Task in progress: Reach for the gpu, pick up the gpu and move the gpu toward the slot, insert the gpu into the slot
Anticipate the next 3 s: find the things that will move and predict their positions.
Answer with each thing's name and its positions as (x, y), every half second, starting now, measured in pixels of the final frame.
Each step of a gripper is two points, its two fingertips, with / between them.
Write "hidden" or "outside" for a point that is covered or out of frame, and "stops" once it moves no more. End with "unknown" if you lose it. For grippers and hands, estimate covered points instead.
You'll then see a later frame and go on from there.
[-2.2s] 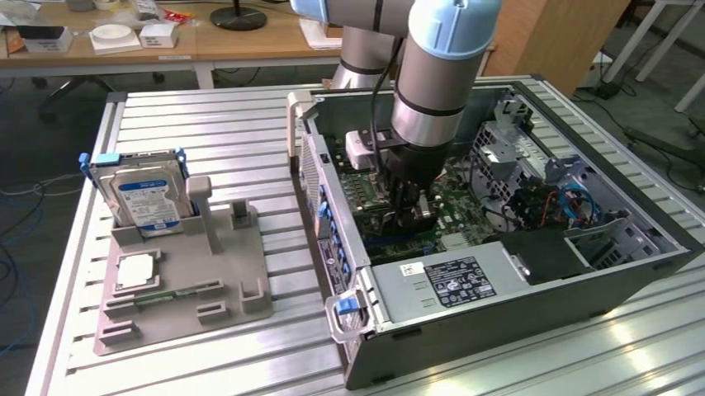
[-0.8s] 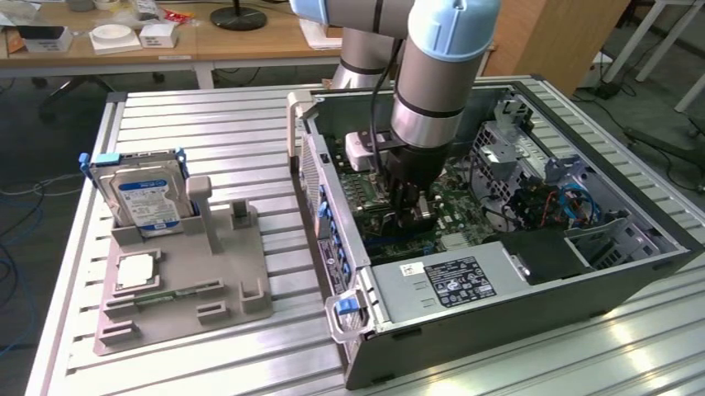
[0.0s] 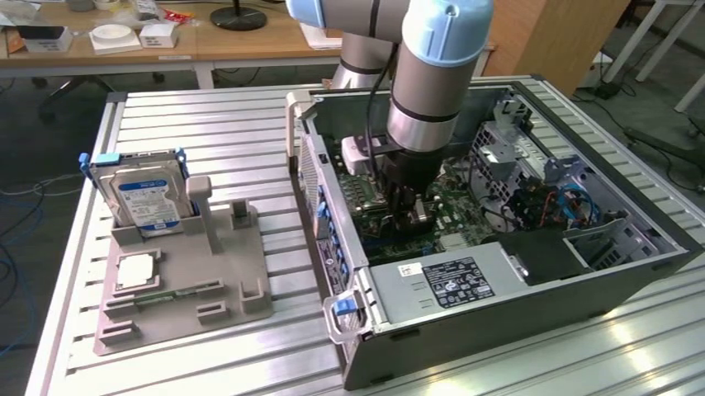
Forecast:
gripper: (391, 227)/(394, 235) (391, 227)/(394, 235) (391, 227)/(394, 235) (391, 227)/(394, 235) (390, 223)/(395, 235) (392, 215)/(397, 227) (394, 206)/(400, 219)

